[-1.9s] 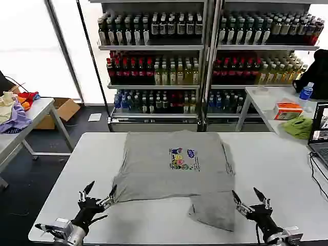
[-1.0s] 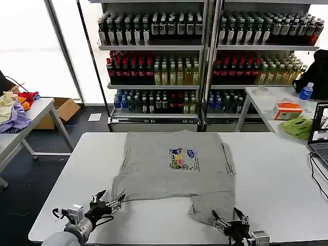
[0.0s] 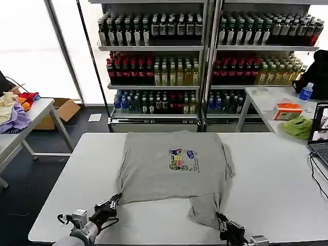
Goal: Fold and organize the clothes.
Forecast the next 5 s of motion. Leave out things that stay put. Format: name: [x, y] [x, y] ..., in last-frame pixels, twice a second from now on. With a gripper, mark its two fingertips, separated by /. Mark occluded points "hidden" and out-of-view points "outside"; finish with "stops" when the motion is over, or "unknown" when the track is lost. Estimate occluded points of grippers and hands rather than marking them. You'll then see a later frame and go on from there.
gray printed shirt: [177, 173] [177, 178] [176, 182] [175, 173] [174, 163] [175, 163] [175, 163] [175, 163] [175, 163] [174, 166] [172, 179]
robot's left gripper: [121, 198]/[121, 198] [118, 204]/[118, 204] [109, 207]/[109, 207] [111, 191]/[111, 191] [119, 173]/[119, 173] [109, 164]/[124, 167] [102, 172]/[118, 175] [108, 182]/[123, 184] [118, 184]/[118, 184] [119, 190]/[119, 190] [110, 209]/[110, 209]
robot's right gripper: [216, 218]/[216, 218] [215, 234]/[215, 234] [219, 218]/[219, 218] [223, 187]/[223, 187] [218, 165]/[219, 165] [205, 163]/[221, 162] [218, 172]/[235, 172] [227, 183]/[227, 183] [227, 187]/[227, 187] [227, 190]/[227, 190] [228, 205]/[228, 205]

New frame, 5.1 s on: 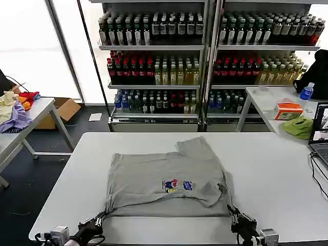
gray printed shirt: [171, 182] [169, 192] [169, 192] [169, 192] [169, 192] [169, 192] [169, 192] [169, 192] [169, 190] [169, 196] [168, 205]
robot's left gripper: [107, 213]/[107, 213] [85, 217]/[104, 218] [66, 198]/[85, 200] [85, 171]/[100, 174] [99, 162]/[113, 165] [113, 163]/[119, 164] [118, 164]/[118, 164] [118, 160]/[118, 160] [112, 156]/[112, 156] [108, 172]/[108, 172] [99, 196]/[116, 201]
robot's right gripper: [229, 210]/[229, 210] [225, 214]/[244, 212] [230, 179]/[247, 176] [210, 153]/[223, 149] [198, 146]/[210, 142] [199, 148]/[199, 148] [197, 149]/[197, 149] [197, 145]/[197, 145] [206, 142]/[206, 142] [218, 164]/[218, 164] [214, 191]/[230, 188]

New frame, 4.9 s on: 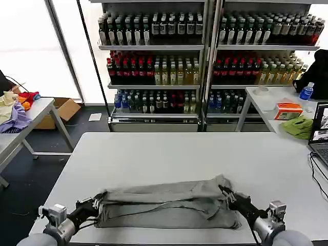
gray printed shirt: [168, 205] [169, 205] [169, 205] [169, 206] [169, 206] [151, 202] [100, 198] [126, 197] [133, 199] [136, 199] [136, 199]
robot's left gripper: [99, 192]/[115, 197] [88, 198]/[106, 203] [92, 199]/[110, 201] [105, 201]/[115, 201] [114, 203]/[114, 203] [94, 191]/[94, 191] [44, 179]/[44, 179] [114, 171]/[114, 171] [153, 186]/[168, 191] [154, 179]/[169, 182] [108, 169]/[125, 170]
robot's right gripper: [212, 189]/[228, 186] [229, 184]/[246, 182] [245, 180]/[263, 178] [254, 179]/[272, 179] [259, 176]/[277, 178] [259, 173]/[276, 175] [257, 172]/[275, 173] [257, 175]/[274, 176] [258, 176]/[276, 177] [255, 176]/[273, 177] [250, 175]/[267, 176]

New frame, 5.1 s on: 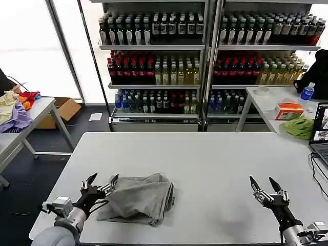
gray printed shirt: [136, 199] [136, 199] [137, 199] [134, 199] [113, 196] [69, 185] [60, 179] [104, 183] [148, 185] [157, 185] [156, 185]
robot's left gripper: [101, 173]/[119, 174] [101, 189]/[118, 189] [108, 195]/[122, 195] [114, 195]/[114, 195] [99, 189]/[99, 189] [40, 170]/[40, 170] [52, 156]/[52, 156] [133, 178]/[147, 174] [173, 171]/[189, 168] [160, 158]/[176, 155] [109, 152]/[124, 147]
robot's right gripper: [250, 176]/[267, 176] [250, 176]/[267, 177] [251, 176]/[268, 177] [251, 176]/[267, 177] [252, 175]/[269, 177] [249, 174]/[265, 175] [252, 173]/[268, 174] [245, 177]/[262, 178] [221, 181]/[237, 181] [198, 182]/[213, 181] [179, 184]/[179, 184]

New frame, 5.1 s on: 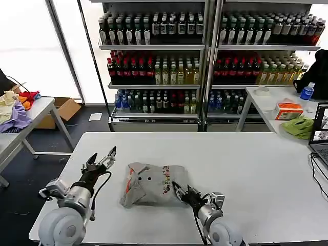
gray printed shirt: [156, 185] [170, 184] [185, 184] [199, 183] stops
robot's left gripper: [102, 153]/[117, 147] [86, 157]/[103, 153] [92, 162]/[110, 159] [96, 161]/[114, 158] [96, 162]/[113, 160] [96, 167]/[113, 163] [96, 167]/[114, 164] [97, 168]/[114, 166] stops
robot's right gripper: [177, 184]/[177, 184] [182, 183]/[182, 183] [206, 183]/[220, 182] [225, 172]/[241, 170] [202, 163]/[219, 160] [192, 175]/[208, 172] [205, 164]/[222, 162] [245, 169]/[264, 169] [256, 172]/[275, 173] [258, 174]/[277, 175] [264, 174]/[283, 175]

